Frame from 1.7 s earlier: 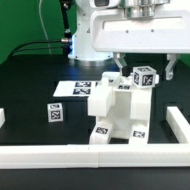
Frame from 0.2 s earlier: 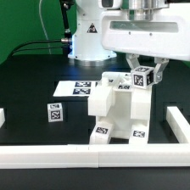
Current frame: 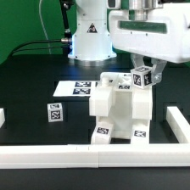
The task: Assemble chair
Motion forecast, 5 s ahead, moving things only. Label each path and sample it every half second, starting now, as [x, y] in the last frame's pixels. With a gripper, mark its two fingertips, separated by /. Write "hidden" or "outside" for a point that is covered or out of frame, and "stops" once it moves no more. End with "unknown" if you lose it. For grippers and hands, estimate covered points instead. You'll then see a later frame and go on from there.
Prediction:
white toy chair assembly: [122, 109] [122, 109] [123, 109] [123, 109] [122, 109] [123, 109] [127, 109] stops
white cube nut with tags: [142, 77] [144, 78] [145, 78] [144, 78] [143, 78] [143, 78] [147, 78] stops
gripper: [144, 78]/[153, 81] [138, 76]/[161, 82] [130, 77]/[165, 79] [129, 78]/[160, 78] [137, 77]/[152, 78] [144, 77]/[153, 80] [141, 77]/[157, 82] [134, 80]/[169, 83] [139, 81]/[162, 83] [147, 80]/[158, 84] [152, 79]/[159, 84]

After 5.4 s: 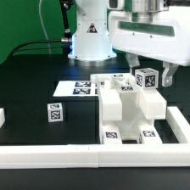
white toy chair assembly: [127, 110] [127, 110] [127, 110] [127, 110] [129, 110] [131, 110] [132, 110] [133, 110] stops
white cube nut with tags: [147, 79] [147, 79] [148, 79] [147, 79] [150, 80] [151, 79] [153, 79] [153, 79] stops
gripper: [140, 76]/[163, 84] [129, 77]/[164, 81] [135, 79]/[161, 81] [143, 79]/[156, 82] [150, 79]/[157, 83] [155, 80]/[155, 84] [159, 80]/[155, 84] [155, 75]/[162, 85] [147, 76]/[170, 84] [143, 77]/[170, 82] [151, 78]/[162, 82]

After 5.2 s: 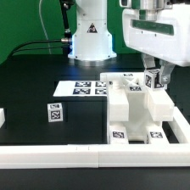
gripper: [154, 78]/[162, 82] [157, 78]/[160, 82] [158, 77]/[160, 85] [140, 68]/[145, 76] [138, 70]/[146, 78] [100, 65]/[120, 68] [95, 66]/[122, 67] [64, 68]/[93, 69] [56, 71]/[89, 70] [52, 74]/[86, 72] [43, 83]/[76, 82]

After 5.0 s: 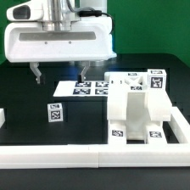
white cube nut with tags: [55, 113] [55, 113] [55, 113] [55, 113] [55, 113] [53, 113] [52, 111] [49, 106] [47, 103] stops
gripper: [43, 83]/[76, 82] [38, 91]/[69, 90] [34, 96]/[65, 96] [34, 96]/[65, 96] [29, 102]/[60, 103] [37, 112]/[67, 114] [45, 113]/[59, 113] [39, 102]/[51, 102] [38, 103]/[52, 104] [28, 99]/[56, 99] [27, 98]/[55, 97]

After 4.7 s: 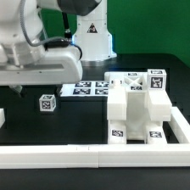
white cube nut with tags: [47, 103] [47, 103] [47, 103] [47, 103] [47, 103] [48, 102] [49, 93] [50, 81] [53, 69] [67, 56] [90, 52]
gripper: [26, 96]/[54, 95] [28, 98]/[56, 99] [38, 92]/[63, 96] [37, 97]/[64, 96] [36, 97]/[62, 96] [34, 101]/[59, 103] [40, 102]/[51, 103] [41, 79]/[54, 79] [42, 75]/[55, 74] [73, 52]/[88, 51] [75, 51]/[91, 51]

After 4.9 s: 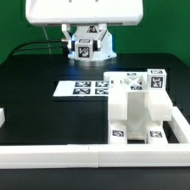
white cube nut with tags: [84, 49] [113, 64] [116, 69] [117, 73] [118, 75] [118, 76] [118, 76] [117, 76] [115, 76] [115, 76] [118, 76]
gripper: [76, 50]/[92, 51] [102, 63]/[118, 63] [108, 71]/[124, 71] [110, 75]/[126, 75] [110, 77]/[126, 77] [104, 77]/[132, 78] [101, 68]/[138, 67] [97, 76]/[134, 76] [107, 76]/[123, 77] [109, 75]/[122, 78] [118, 75]/[125, 79]

